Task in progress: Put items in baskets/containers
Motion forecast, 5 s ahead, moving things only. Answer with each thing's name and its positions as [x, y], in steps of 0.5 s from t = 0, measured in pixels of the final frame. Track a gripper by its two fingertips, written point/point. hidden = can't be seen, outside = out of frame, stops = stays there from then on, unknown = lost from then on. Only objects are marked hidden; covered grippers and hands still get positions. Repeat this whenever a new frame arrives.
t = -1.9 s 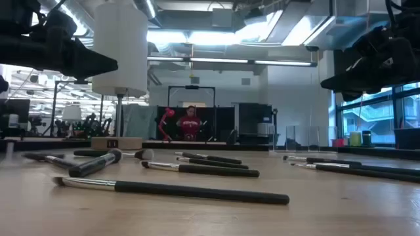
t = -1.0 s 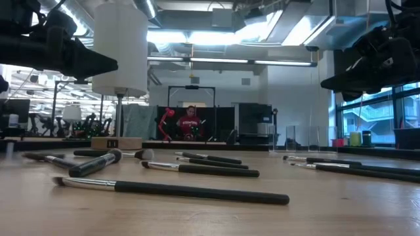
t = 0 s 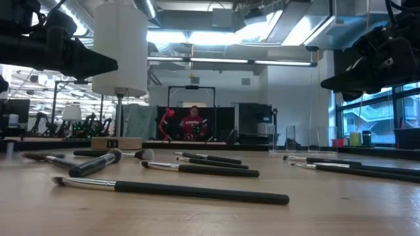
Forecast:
robot's left gripper: [117, 67]/[116, 64] [117, 67]/[117, 64] [117, 67]/[117, 64] [117, 69]/[117, 66] [116, 37]/[116, 35] [108, 19]/[110, 14] [112, 37]/[115, 33] [119, 48]/[122, 43] [123, 57]/[126, 53] [123, 56]/[126, 53] [122, 52]/[125, 48]
robot's right gripper: [323, 88]/[323, 89] [323, 88]/[323, 89] [324, 83]/[324, 85] [323, 90]/[323, 91] [314, 90]/[314, 91] [306, 114]/[307, 114] [293, 130]/[296, 132] [295, 144]/[297, 145] [298, 153]/[303, 153] [302, 165]/[306, 164] [311, 177]/[311, 177]

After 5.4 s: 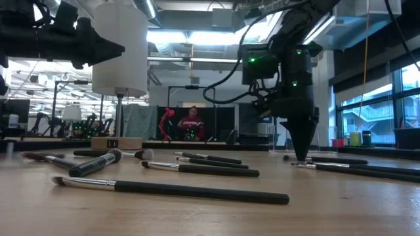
small black makeup brush: [325, 160] [304, 139] [282, 118] [274, 118] [277, 129] [278, 134] stops
slim black makeup brush: [209, 158] [209, 158] [209, 158] [209, 158] [209, 158] [209, 158] [209, 158] [209, 158] [209, 158] [207, 157] [197, 155]
robot's left gripper: [121, 53]/[125, 50] [118, 53]/[123, 51] [117, 44]/[122, 42] [121, 52]/[126, 51] [122, 56]/[127, 54] [122, 54]/[127, 53] stops
robot's right gripper: [300, 162]/[300, 162] [267, 86]/[268, 86] [268, 93]/[269, 93] [267, 110]/[268, 110] [268, 113]/[272, 113] [247, 86]/[251, 87] [205, 107]/[209, 109] [181, 138]/[185, 139] [178, 141]/[187, 142] [181, 159]/[187, 158] [179, 159]/[180, 159]

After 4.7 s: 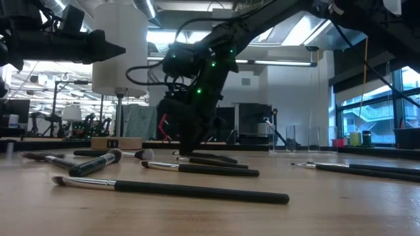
slim black makeup brush: [205, 157] [192, 154] [196, 151] [195, 153] [194, 153] [198, 153] [219, 153] [225, 154] [227, 101] [253, 89] [271, 108]
black and silver makeup brush: hidden [274, 161] [298, 161] stops
robot's left gripper: [121, 52]/[126, 51] [121, 53]/[126, 52] [122, 59]/[127, 58] [121, 49]/[126, 47] [121, 49]/[126, 48] [121, 49]/[126, 47] [121, 50]/[126, 49] [122, 57]/[127, 55] [123, 61]/[128, 60] stops
robot's right gripper: [184, 160]/[187, 160] [179, 152]/[181, 152] [215, 93]/[215, 93] [213, 112]/[214, 113] [190, 142]/[197, 144] [193, 156]/[199, 157] [214, 161]/[215, 161] [217, 158]/[218, 158] [215, 97]/[216, 97] [250, 84]/[251, 85] [267, 103]/[268, 103]

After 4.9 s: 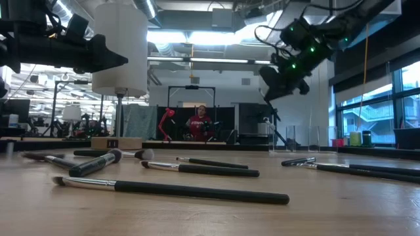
slim black makeup brush: [270, 105] [274, 119] [278, 134] stops
round-tipped black makeup brush: [200, 169] [200, 169] [200, 169] [200, 169] [200, 169] [200, 169] [200, 169] [205, 169] [210, 169] [215, 168] [225, 167]
robot's left gripper: [123, 63]/[128, 62] [124, 65]/[128, 63] [123, 65]/[128, 63] [126, 66]/[130, 64] [138, 72]/[142, 70] [153, 94]/[155, 92] [135, 92]/[136, 92] [121, 108]/[121, 108] stops
robot's right gripper: [265, 100]/[266, 101] [270, 110]/[273, 110] [261, 102]/[266, 103] [230, 89]/[235, 94] [215, 81]/[217, 86] [172, 117]/[175, 119] [143, 101]/[150, 109] [154, 146]/[164, 147] [166, 163]/[175, 163] [205, 186]/[207, 185] [203, 167]/[204, 167]

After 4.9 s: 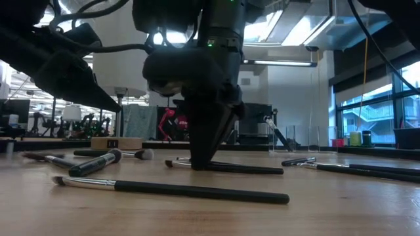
slim black makeup brush: [278, 134] [278, 134] [278, 134] [278, 134] [278, 134] [278, 134] [278, 134] [278, 134] [278, 134] [283, 134] [287, 134]
round-tipped black makeup brush: [224, 168] [228, 165] [228, 165] [228, 165] [230, 165] [240, 166] [253, 114] [263, 101] [271, 113] [276, 122] [279, 120]
robot's left gripper: [120, 109]/[120, 110] [118, 112]/[117, 112] [118, 110]/[118, 110] [121, 109]/[121, 109] [120, 110]/[120, 110] [120, 110]/[120, 110] [118, 113]/[117, 112] [116, 112]/[116, 112] [114, 115]/[113, 114] [109, 127]/[109, 127] [109, 129]/[109, 129]
robot's right gripper: [204, 177]/[205, 177] [211, 92]/[211, 92] [217, 113]/[217, 113] [219, 159]/[219, 159] [209, 186]/[211, 184] [230, 201]/[230, 200] [228, 110]/[229, 110] [255, 78]/[256, 77] [260, 108]/[262, 107] [267, 117]/[268, 116] [270, 106]/[272, 106]

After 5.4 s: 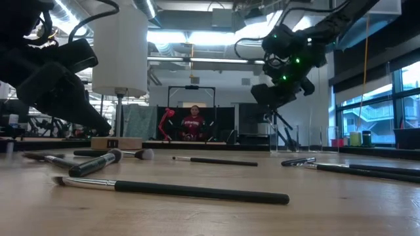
round-tipped black makeup brush: [281, 118] [283, 127] stops
thin fine-tipped makeup brush: [215, 161] [215, 161] [215, 161] [215, 161] [215, 161] [215, 161] [215, 161] [215, 161] [215, 161] [221, 160] [226, 157]
large tapered makeup brush: [54, 161] [54, 161] [54, 161] [54, 161] [54, 161] [54, 161] [54, 161] [68, 161] [92, 162] [103, 157] [102, 140]
thick round-headed makeup brush: [96, 164] [96, 164] [96, 164] [96, 164] [96, 164] [96, 164] [96, 164] [107, 164] [129, 163] [164, 158] [165, 158]
robot's left gripper: [110, 129]/[109, 129] [110, 129]/[109, 129] [111, 128]/[110, 128] [117, 115]/[120, 116] [118, 113]/[120, 114] [114, 108]/[116, 109] [108, 96]/[109, 96] [104, 83]/[105, 82] [104, 83]/[105, 82] [104, 84]/[105, 83] [101, 90]/[101, 88]
robot's right gripper: [271, 109]/[273, 108] [269, 114]/[275, 112] [244, 86]/[253, 88] [214, 101]/[223, 106] [185, 103]/[195, 114] [97, 133]/[113, 136] [36, 112]/[56, 117] [52, 161]/[72, 161] [89, 176]/[98, 174] [106, 170]/[109, 170] [125, 132]/[128, 133]

